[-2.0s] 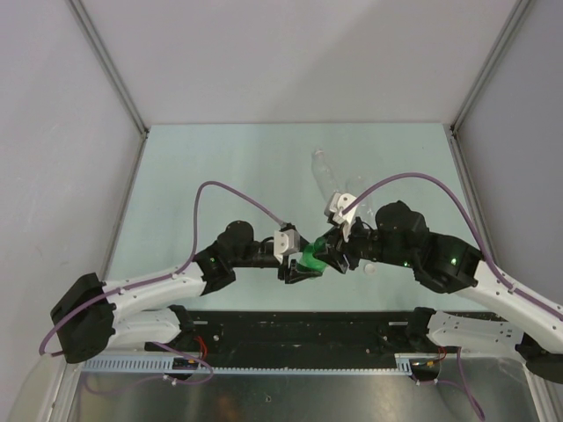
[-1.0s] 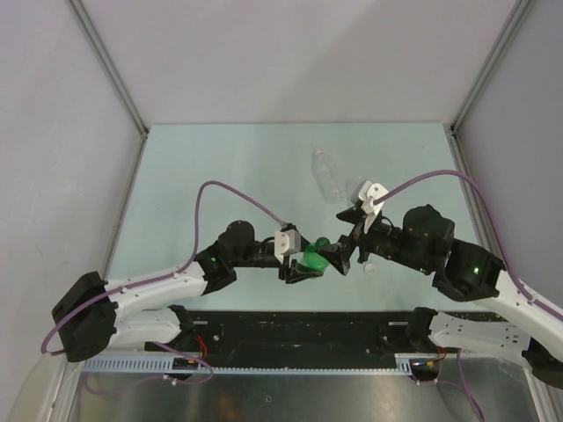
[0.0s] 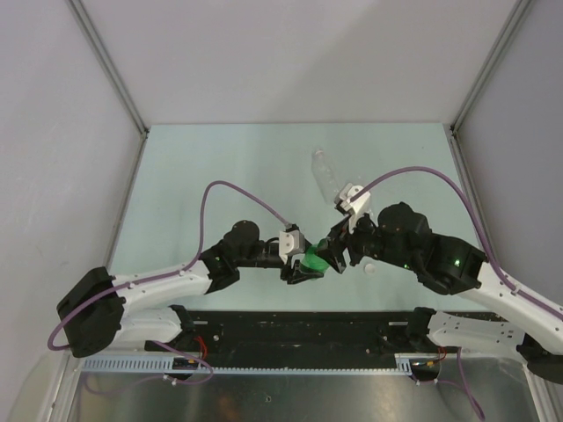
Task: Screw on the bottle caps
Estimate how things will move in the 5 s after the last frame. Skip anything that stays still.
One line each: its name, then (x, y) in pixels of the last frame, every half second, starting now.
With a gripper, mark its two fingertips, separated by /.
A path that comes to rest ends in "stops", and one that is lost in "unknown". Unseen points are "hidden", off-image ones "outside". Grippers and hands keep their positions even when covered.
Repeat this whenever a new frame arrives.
green plastic bottle: (315, 258) (316, 258) (316, 258) (316, 257) (315, 253) (312, 247) (313, 231) (314, 218) (317, 215) (319, 214) (322, 213)
robot's left gripper: (323, 255)/(324, 274) (323, 255)/(324, 274) (323, 255)/(324, 274) (323, 255)/(324, 274) (322, 253)/(324, 272) (316, 246)/(321, 264) (315, 225)/(323, 242) (315, 211)/(326, 227) (313, 208)/(326, 223) (315, 207)/(328, 222) (318, 208)/(331, 223)
robot's right gripper: (315, 251)/(331, 230) (314, 256)/(330, 233) (316, 254)/(329, 234) (320, 247)/(328, 236) (321, 245)/(328, 236) (316, 236)/(324, 228) (315, 214)/(324, 209) (321, 199)/(331, 196) (327, 196)/(338, 196) (331, 196)/(341, 196) (332, 198)/(342, 197)

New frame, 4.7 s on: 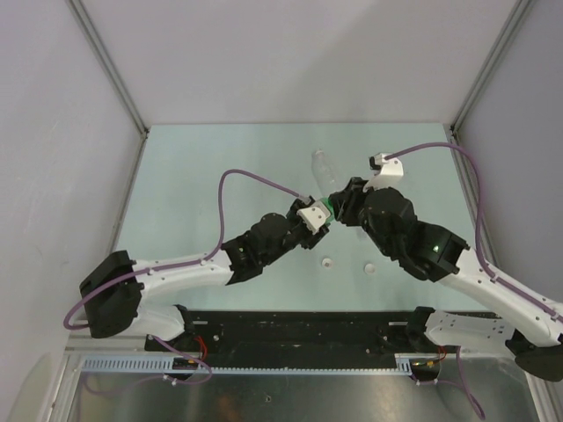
green plastic bottle: (320, 214) (324, 213) (327, 209) (326, 214) (326, 216) (324, 218) (324, 212) (327, 211) (329, 209) (326, 216) (319, 232)
robot's left gripper: (317, 208)/(330, 223) (321, 207)/(334, 223) (325, 202)/(339, 218) (325, 207)/(338, 223) (323, 210)/(335, 226) (321, 214)/(332, 230) (319, 208)/(330, 224) (320, 204)/(331, 220) (325, 205)/(336, 220) (323, 212)/(333, 228) (320, 227)/(326, 245)
robot's right gripper: (332, 196)/(342, 196) (335, 199)/(345, 198) (344, 196)/(353, 194) (336, 199)/(346, 196) (335, 201)/(344, 198) (333, 208)/(342, 204) (335, 200)/(344, 200) (341, 197)/(349, 200) (340, 196)/(350, 198) (335, 203)/(344, 204) (328, 226)/(337, 224)

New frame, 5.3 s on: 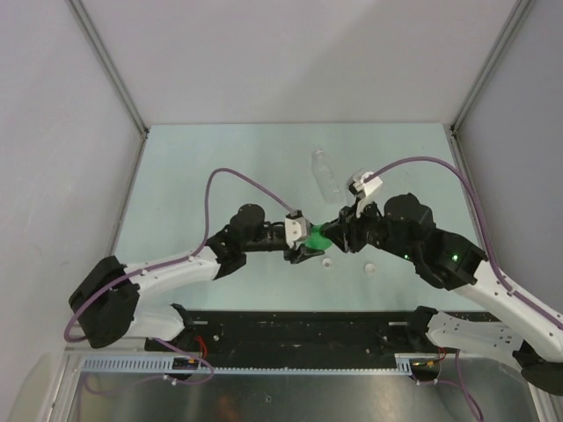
green plastic bottle: (315, 237) (312, 248) (322, 234) (319, 241) (316, 249) (314, 257) (310, 260) (309, 261) (307, 259) stops
robot's left gripper: (322, 231)/(325, 250) (325, 246)/(318, 266) (333, 231)/(325, 250) (324, 236)/(317, 255) (322, 250)/(313, 268) (320, 254)/(311, 272) (319, 257)/(309, 275) (318, 258)/(308, 276) (315, 261)/(305, 278) (313, 258)/(304, 276) (310, 248)/(303, 266)
robot's right gripper: (322, 231)/(329, 225) (317, 251)/(319, 239) (334, 242)/(337, 230) (335, 253)/(337, 241) (332, 255)/(332, 243) (329, 266)/(327, 254) (325, 269)/(323, 256) (322, 270)/(320, 258) (319, 272)/(317, 259) (319, 266)/(319, 254) (318, 255)/(321, 243)

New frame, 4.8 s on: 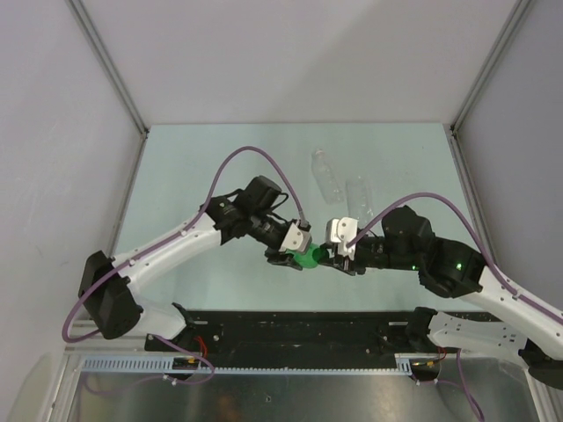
green plastic bottle: (305, 256) hidden hidden hidden (337, 186) (347, 185) (353, 186) (333, 189) (305, 237) (299, 250) (298, 255)
robot's left gripper: (311, 251)/(303, 270) (310, 237)/(304, 256) (311, 209)/(310, 228) (307, 189)/(311, 207) (324, 184)/(332, 201) (330, 181)/(341, 196) (347, 183)/(358, 200) (324, 199)/(335, 214) (303, 233)/(302, 253) (302, 249)/(298, 268) (303, 249)/(298, 269)
robot's right gripper: (318, 258)/(320, 247) (319, 242)/(324, 232) (328, 210)/(337, 208) (333, 193)/(341, 196) (337, 205)/(337, 205) (343, 200)/(343, 200) (351, 198)/(366, 200) (366, 187)/(393, 184) (341, 257)/(348, 218) (323, 275)/(317, 247) (319, 269)/(317, 241)

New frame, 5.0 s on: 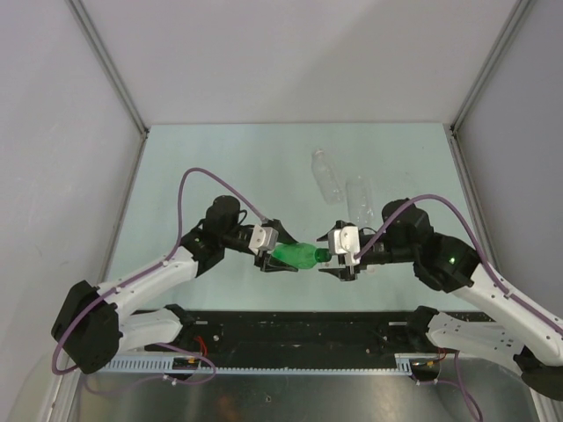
green plastic bottle: (298, 255) (298, 255) (298, 250) (299, 241) (303, 234) (306, 233) (307, 237) (304, 244) stops
robot's left gripper: (303, 249)/(298, 269) (303, 250)/(298, 269) (303, 249)/(298, 268) (303, 236)/(301, 255) (304, 229)/(304, 248) (308, 226)/(309, 245) (306, 229)/(305, 249) (305, 236)/(302, 255) stops
robot's right gripper: (319, 269)/(317, 241) (323, 268)/(322, 246) (323, 261)/(323, 249) (318, 248)/(321, 237) (320, 243)/(326, 233) (313, 230)/(338, 204) (342, 261)/(353, 225) (329, 261)/(333, 235) (327, 259)/(329, 238) (323, 254)/(325, 239) (323, 253)/(325, 241)

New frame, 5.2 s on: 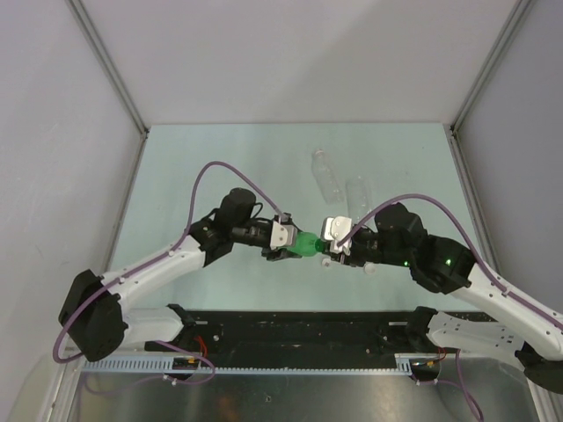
green plastic bottle: (303, 244) (302, 233) (305, 222) (308, 212) (311, 202) (308, 215) (301, 243) (294, 237) (291, 239) (287, 241) (285, 243)
robot's left gripper: (304, 236)/(302, 255) (299, 224)/(298, 243) (297, 211)/(299, 230) (297, 199)/(302, 217) (300, 197)/(307, 214) (302, 218)/(309, 235) (307, 236)/(306, 256) (300, 233)/(302, 252) (292, 233)/(295, 252) stops
robot's right gripper: (323, 251)/(325, 240) (320, 240)/(325, 231) (322, 226)/(329, 222) (324, 206)/(331, 209) (330, 198)/(336, 203) (331, 192)/(352, 198) (332, 252)/(341, 211) (328, 266)/(324, 221) (301, 249)/(301, 209) (287, 243)/(290, 211) (285, 237)/(288, 212)

